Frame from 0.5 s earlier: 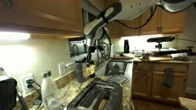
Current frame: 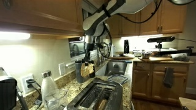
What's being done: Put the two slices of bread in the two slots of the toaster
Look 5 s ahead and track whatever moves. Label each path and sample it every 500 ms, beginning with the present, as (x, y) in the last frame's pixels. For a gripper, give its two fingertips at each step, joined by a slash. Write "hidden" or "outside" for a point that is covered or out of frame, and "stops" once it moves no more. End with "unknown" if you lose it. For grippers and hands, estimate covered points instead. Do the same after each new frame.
slice of bread: (88, 70) (90, 69) (93, 67) (94, 67) (92, 68) (91, 69) (90, 69) (89, 69) (90, 69) (91, 69) (91, 72)
gripper: (86, 65)/(86, 66) (87, 65)/(86, 66) (92, 62)/(92, 63) (93, 61)/(93, 62) (92, 63)/(92, 64) (90, 63)/(90, 64) (88, 62)/(88, 63) (87, 63)/(88, 64) (89, 63)/(89, 63) (89, 63)/(89, 63) (90, 65)/(91, 65)

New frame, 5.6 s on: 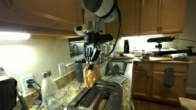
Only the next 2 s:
slice of bread: (92, 76) (91, 81) (92, 89) (95, 96) (95, 96)
gripper: (90, 69)/(90, 69) (88, 74)/(89, 74) (87, 79)/(89, 79) (84, 77)/(90, 79) (82, 74)/(92, 75)

